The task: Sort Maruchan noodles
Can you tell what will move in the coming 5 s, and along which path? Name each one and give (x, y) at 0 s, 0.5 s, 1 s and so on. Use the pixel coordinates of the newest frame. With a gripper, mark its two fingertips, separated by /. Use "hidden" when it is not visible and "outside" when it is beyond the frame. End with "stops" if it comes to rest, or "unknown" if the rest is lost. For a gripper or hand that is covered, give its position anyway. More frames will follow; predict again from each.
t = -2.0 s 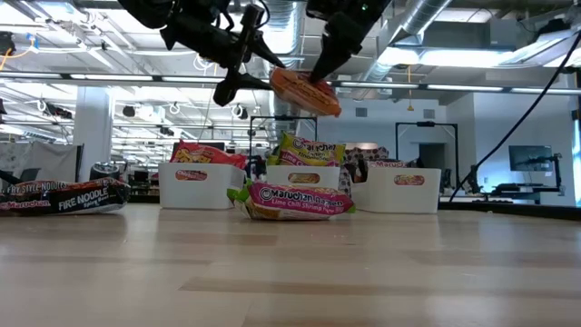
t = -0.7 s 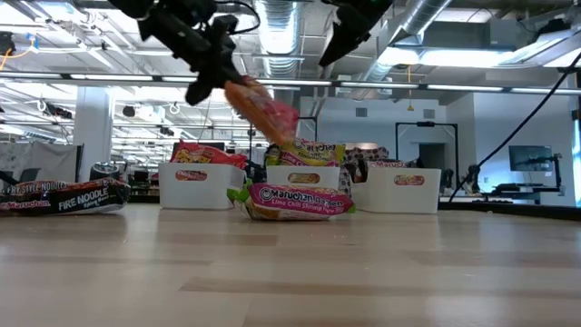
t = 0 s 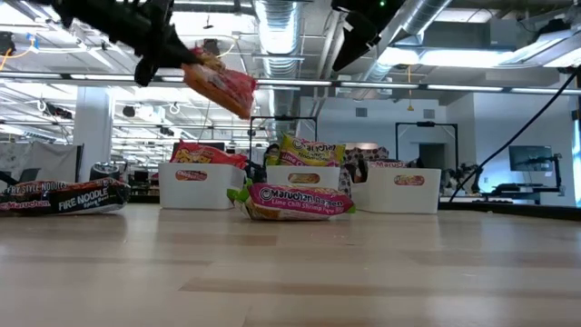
red ramen packet: (220, 84) (208, 126) (201, 136) (201, 144) (202, 143) (200, 145) stops
robot's left gripper: (201, 65)/(201, 64) (191, 110)/(191, 110) (182, 125)/(182, 124) (181, 135)/(181, 135) (185, 131)/(185, 131) (182, 134)/(182, 134) (178, 140)/(178, 140) (176, 141)/(180, 138) (183, 126)/(191, 118) (201, 83)/(207, 70) (197, 132)/(208, 121)

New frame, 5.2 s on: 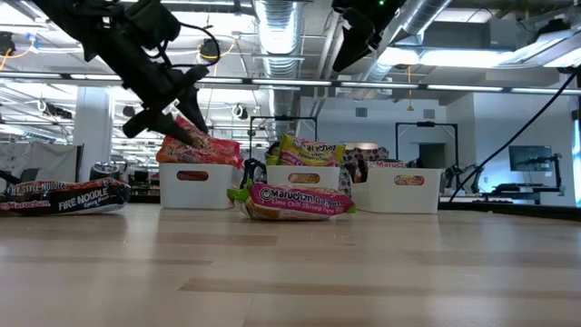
pink and green lime chili shrimp ramen packet: (293, 201) (293, 201) (293, 201) (293, 201) (293, 201) (293, 201) (293, 201) (293, 201) (288, 201) (286, 186) (290, 157)
robot's left gripper: (195, 140)/(207, 130) (184, 149)/(198, 141) (185, 168)/(200, 161) (201, 136)/(214, 127) (226, 78)/(236, 66) outside outside outside outside outside outside
robot's right gripper: (333, 69)/(336, 70) (331, 68)/(334, 69) (331, 68)/(335, 69) (332, 69)/(335, 70) (332, 68)/(335, 71) (324, 48)/(327, 59) (317, 80)/(321, 92) (300, 142)/(301, 148) (293, 191)/(296, 190) (297, 215)/(299, 215) (291, 160)/(291, 161)

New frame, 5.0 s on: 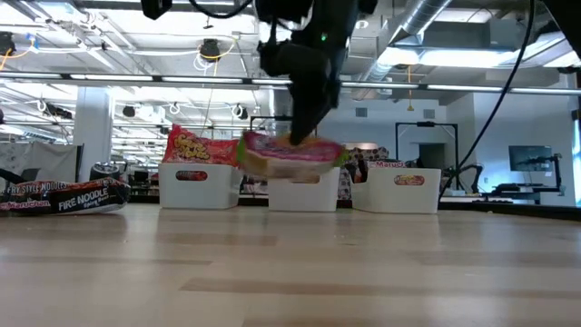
pink and green lime chili shrimp ramen packet: (290, 155) (301, 112) (313, 142) (306, 156) (304, 160) (304, 159) (304, 160) stops
robot's left gripper: outside outside outside (202, 0)/outside (202, 2)/outside (202, 4)/outside (200, 8)/outside (200, 12)/outside stops
robot's right gripper: (292, 153)/(292, 153) (305, 101)/(305, 101) (320, 128)/(320, 128) (313, 145)/(313, 145) (309, 154)/(312, 153) (303, 123)/(309, 126) (301, 154)/(307, 157) (295, 161)/(301, 164) (295, 162)/(302, 165) (290, 138)/(296, 141) (296, 143)/(302, 146)

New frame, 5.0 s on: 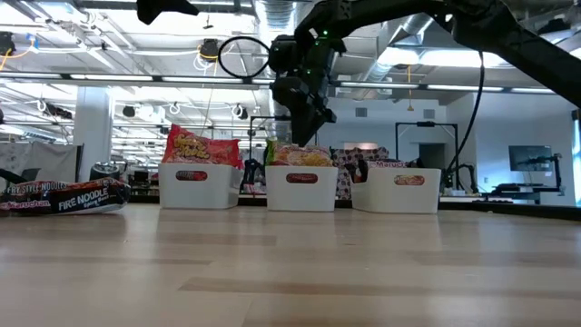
black fire noodle packet: (62, 197) (62, 197) (62, 197) (62, 197) (62, 197) (62, 197) (61, 196) (69, 195) (93, 195) (141, 167) (200, 117)
robot's left gripper: (199, 13)/outside (199, 13)/outside (199, 15)/outside (196, 20)/(199, 7) (149, 58)/(153, 47) (130, 100)/(134, 91) (90, 156)/(96, 148) (70, 197)/(79, 194) (89, 196)/(91, 195) (146, 162)/(146, 162) (210, 89)/(210, 89)
robot's right gripper: (296, 143)/(302, 146) (294, 154)/(300, 157) (289, 159)/(296, 162) (289, 136)/(296, 141) (298, 105)/(306, 112) (293, 82)/(301, 91) (296, 73)/(304, 84) (296, 73)/(304, 84) (295, 73)/(303, 84) (306, 64)/(314, 74) (317, 32)/(323, 46)

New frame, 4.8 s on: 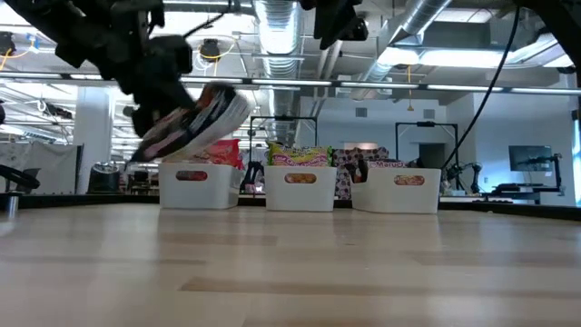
black fire noodle packet: (192, 125) (212, 104) (225, 197) (233, 199) (233, 199) (233, 199) (234, 199) (236, 200) (238, 201) (260, 196) (324, 138)
robot's left gripper: (187, 118)/(187, 118) (221, 69)/(221, 69) (224, 64)/(224, 64) (222, 59)/(222, 59) outside (216, 4)/(216, 4) (215, 12)/(215, 12) (215, 18)/(215, 18) (215, 17)/(215, 17) (215, 18)/(215, 18) (213, 25)/(213, 25)
robot's right gripper: (317, 41)/(324, 53) (290, 1)/(299, 29) (285, 25)/(296, 54) (274, 74)/(278, 98) (239, 103)/(240, 116) (238, 132)/(239, 141) (247, 157)/(249, 163) (235, 169)/(237, 173) (253, 208)/(256, 206) (254, 202)/(254, 202) (308, 131)/(308, 131)

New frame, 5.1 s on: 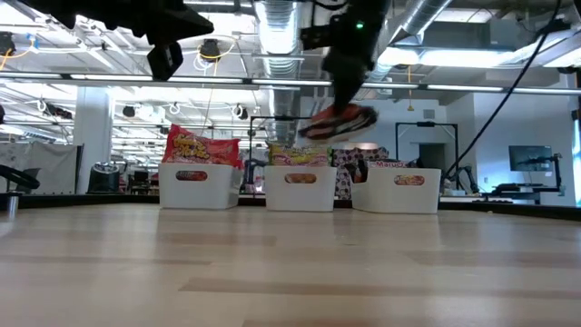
black fire noodle packet: (339, 124) (390, 133) (404, 150) (402, 165) (403, 167) (400, 169) stops
robot's left gripper: (213, 27)/(213, 27) (216, 32)/(216, 32) (220, 53)/(220, 53) (219, 60)/(219, 60) (216, 67)/(216, 67) (212, 74)/(212, 74) (211, 75)/(211, 75) (212, 74)/(212, 74) (207, 27)/(207, 27) (175, 7)/(175, 7) (143, 27)/(143, 27)
robot's right gripper: (327, 119)/(327, 119) (385, 105)/(385, 105) (395, 138)/(395, 138) (395, 156)/(395, 154) (395, 147)/(396, 144) (394, 149)/(397, 151) (400, 178)/(403, 180) (394, 159)/(396, 161) (370, 122)/(372, 124) (329, 32)/(332, 37) outside

